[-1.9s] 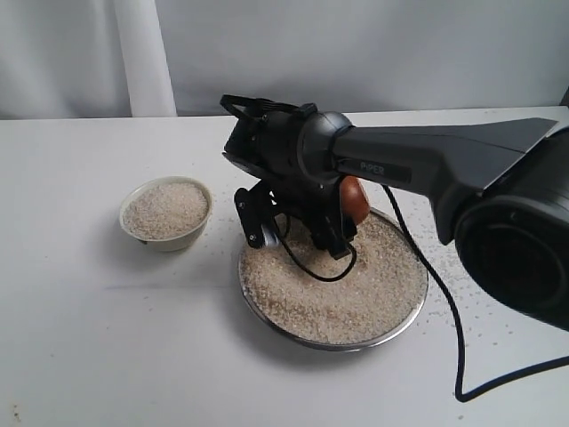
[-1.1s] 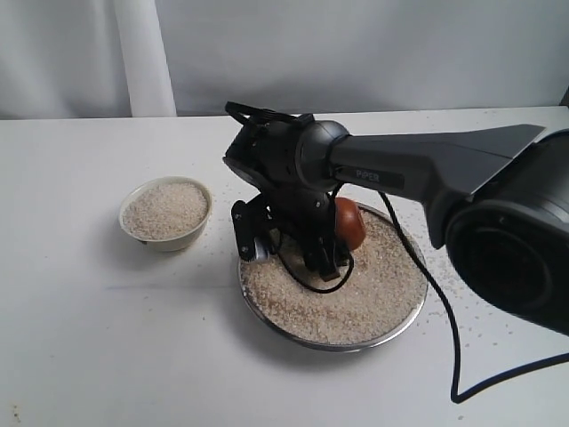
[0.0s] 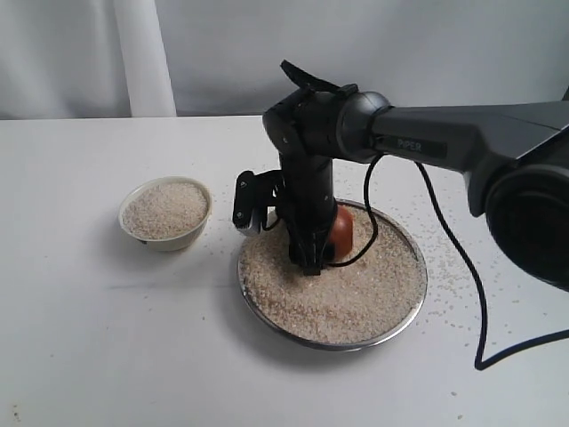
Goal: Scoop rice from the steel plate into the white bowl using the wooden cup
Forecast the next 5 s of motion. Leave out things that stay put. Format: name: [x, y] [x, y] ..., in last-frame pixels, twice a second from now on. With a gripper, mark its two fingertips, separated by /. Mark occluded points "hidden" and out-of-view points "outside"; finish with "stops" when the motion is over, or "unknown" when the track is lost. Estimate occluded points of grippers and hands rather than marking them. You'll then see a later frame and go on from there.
wooden cup: [323, 232] [323, 234] [322, 236] [315, 235] [316, 195] [283, 145] [210, 142] [194, 155] [194, 160] [193, 157] [193, 152]
robot's right gripper: [312, 277]/[310, 232] [303, 276]/[307, 229] [298, 266]/[308, 219] [284, 259]/[297, 212] [286, 215]/[313, 170] [246, 158]/[279, 107] [160, 157]/[188, 106] [171, 178]/[181, 124] [194, 178]/[191, 123] [200, 180]/[176, 129] [199, 173]/[166, 127]

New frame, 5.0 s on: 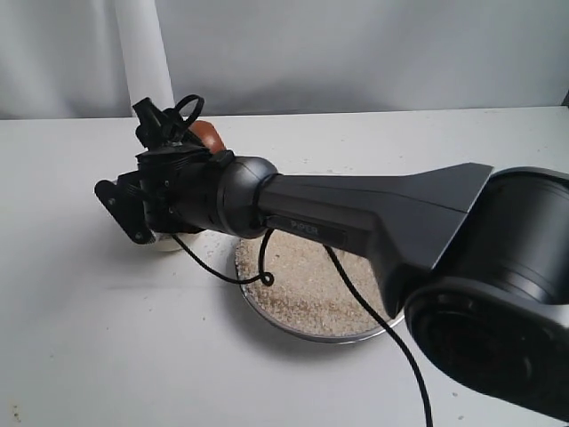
wooden cup: [193, 152] [187, 152] [181, 151] [196, 124] [199, 139] [243, 152] [342, 186] [393, 232] [393, 260] [370, 263] [339, 262]
robot's right gripper: [199, 173]/[166, 127] [180, 164]/[139, 121] [179, 172]/[148, 124] [177, 149]/[181, 87] [169, 167]/[185, 107] [233, 176]/[241, 115] [349, 218]/[350, 158] [389, 287]/[374, 230] [392, 303]/[373, 248] [367, 308]/[347, 257] [330, 308]/[318, 256]

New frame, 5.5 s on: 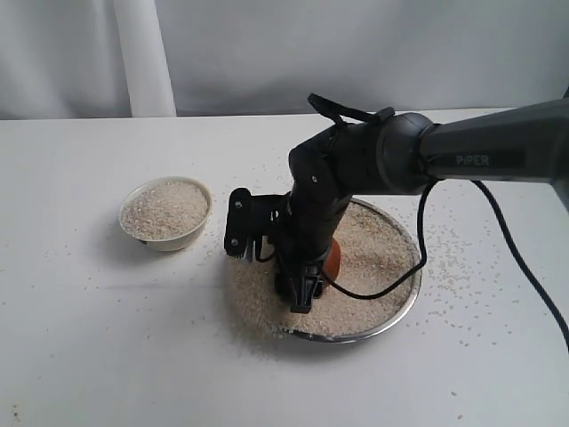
wooden cup: [308, 262] [305, 221] [296, 179] [253, 137] [206, 127] [203, 155] [200, 162] [198, 161] [196, 164] [193, 167] [189, 163]
robot's right gripper: [288, 300]/[289, 247] [282, 270]/[299, 222] [264, 179]/[298, 135] [205, 136]/[243, 89] [168, 148]/[194, 98] [182, 178]/[188, 124] [188, 186]/[184, 131] [196, 179]/[183, 124] [199, 173]/[183, 119] [191, 165]/[172, 110] [177, 153]/[155, 99]

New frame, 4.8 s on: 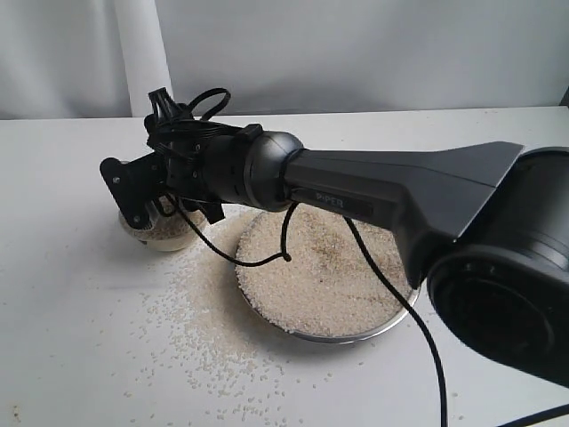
wooden cup: [192, 169] [185, 155] [184, 151] [185, 152] [186, 153] [185, 151] [180, 148] [203, 116] [305, 54] [471, 69] [532, 150]
robot's right gripper: [191, 176]/[166, 126] [182, 151]/[159, 97] [189, 163]/[159, 114] [196, 165]/[164, 116] [200, 176]/[166, 131] [194, 174]/[153, 134] [192, 169]/[150, 129] [187, 142]/[194, 84] [247, 68]/[283, 15] [431, 69]/[494, 35] [484, 146]/[553, 135]

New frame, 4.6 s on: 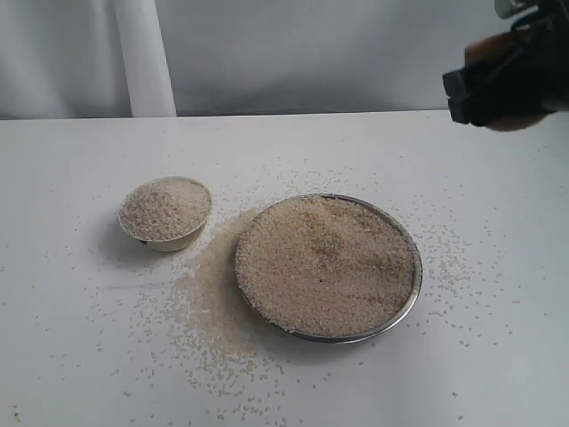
wooden cup: [507, 83] [539, 166] [500, 244] [502, 251] [504, 258] [505, 263] stops
robot's right gripper: [449, 88]/[514, 60] [481, 156]/[550, 146] [450, 231]/[508, 219] [458, 248]/[516, 235] [460, 247]/[519, 236] [455, 247]/[514, 235] [463, 241]/[523, 231] [471, 216]/[535, 206] [485, 142]/[556, 129] [553, 101]/outside outside

